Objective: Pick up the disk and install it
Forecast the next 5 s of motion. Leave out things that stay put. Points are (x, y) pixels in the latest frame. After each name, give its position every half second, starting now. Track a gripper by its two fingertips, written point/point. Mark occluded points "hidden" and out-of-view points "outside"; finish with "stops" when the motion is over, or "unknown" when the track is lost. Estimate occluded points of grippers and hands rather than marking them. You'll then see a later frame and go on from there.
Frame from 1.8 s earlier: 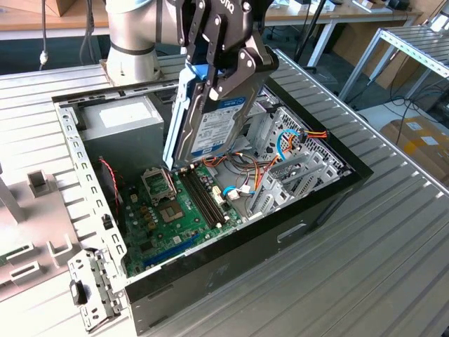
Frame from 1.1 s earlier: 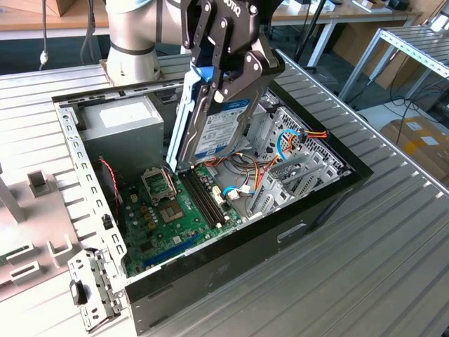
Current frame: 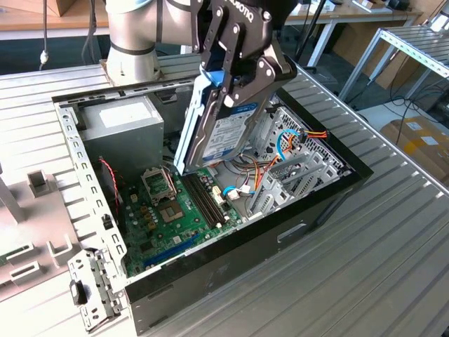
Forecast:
hard disk in blue caddy: (227, 121) (230, 123) (234, 126) (237, 130) (242, 134) (246, 139) (251, 143) (257, 146) (264, 147) (270, 148) (277, 149)
gripper: (210, 102)/(223, 118) (213, 104)/(226, 120) (217, 106)/(229, 122) (220, 109)/(233, 126) (225, 114)/(239, 131) (230, 118)/(243, 135) (234, 122)/(248, 139) (240, 126)/(254, 144) (250, 130)/(265, 148) (257, 132)/(272, 150) (262, 132)/(277, 150)

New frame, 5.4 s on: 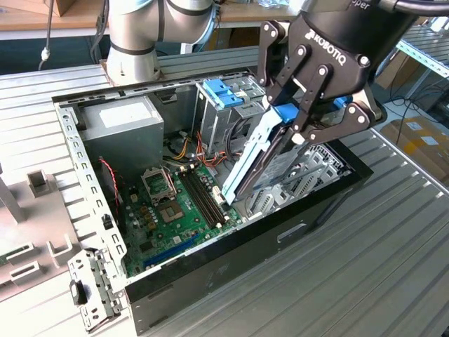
hard disk in blue caddy: (283, 150) (284, 150) (286, 149) (288, 147) (291, 141) (293, 137) (294, 137) (297, 136) (300, 135) (305, 133) (309, 131)
gripper: (268, 132)/(283, 149) (272, 131)/(287, 149) (272, 131)/(287, 149) (274, 127)/(289, 145) (278, 118)/(294, 136) (278, 117)/(294, 135) (279, 117)/(295, 135) (281, 116)/(297, 134) (285, 114)/(301, 132) (290, 113)/(306, 130) (295, 111)/(311, 128)

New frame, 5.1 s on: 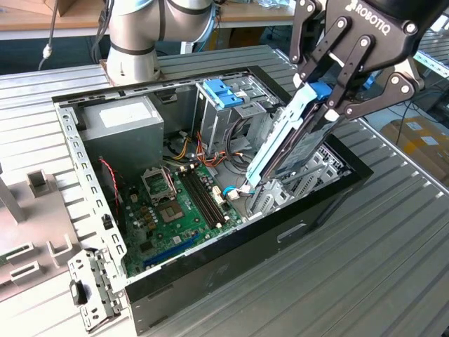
hard disk in blue caddy: (310, 131) (314, 129) (318, 128) (322, 126) (328, 124) (334, 121) (340, 119) (345, 117) (347, 116) stops
gripper: (296, 111)/(312, 128) (301, 109)/(317, 126) (306, 108)/(321, 124) (310, 106)/(326, 123) (316, 104)/(332, 120) (323, 102)/(338, 118) (338, 97)/(353, 112) (345, 95)/(361, 110) stops

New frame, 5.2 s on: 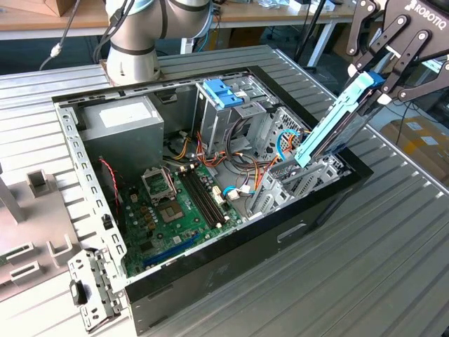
gripper: (347, 94)/(363, 109) (348, 94)/(364, 109) (351, 93)/(367, 108) (356, 96)/(372, 109) (354, 94)/(370, 107) (352, 91)/(368, 104) (350, 89)/(366, 102) stops

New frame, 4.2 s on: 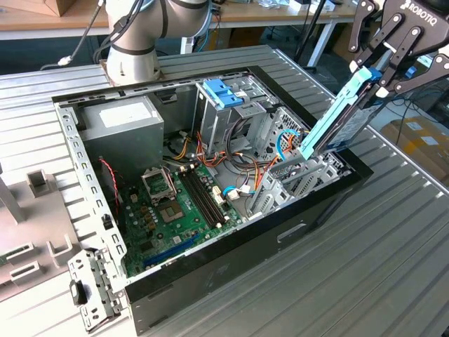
hard disk in blue caddy: (349, 110) (348, 111) (348, 111) (346, 113) (344, 115) (343, 115) (342, 116) (341, 116) (340, 117) stops
gripper: (350, 89)/(364, 102) (350, 90)/(364, 103) (349, 90)/(363, 104) (346, 92)/(360, 105) (344, 94)/(358, 107) (344, 94)/(358, 108) (342, 95)/(357, 108) (341, 95)/(356, 109) (340, 96)/(354, 110) stops

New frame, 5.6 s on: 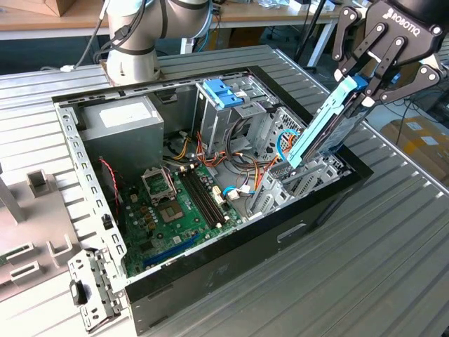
hard disk in blue caddy: (337, 119) (336, 119) (334, 120) (333, 121) (332, 121) (331, 122) (330, 122) (330, 123) (329, 124) (328, 126) (326, 127)
gripper: (336, 98)/(350, 112) (335, 99)/(349, 113) (333, 100)/(348, 113) (333, 100)/(347, 114) (331, 101)/(345, 115) (330, 102)/(344, 116) (329, 102)/(344, 116) (329, 103)/(343, 117) (329, 103)/(343, 117) (328, 105)/(342, 119) (325, 106)/(339, 120)

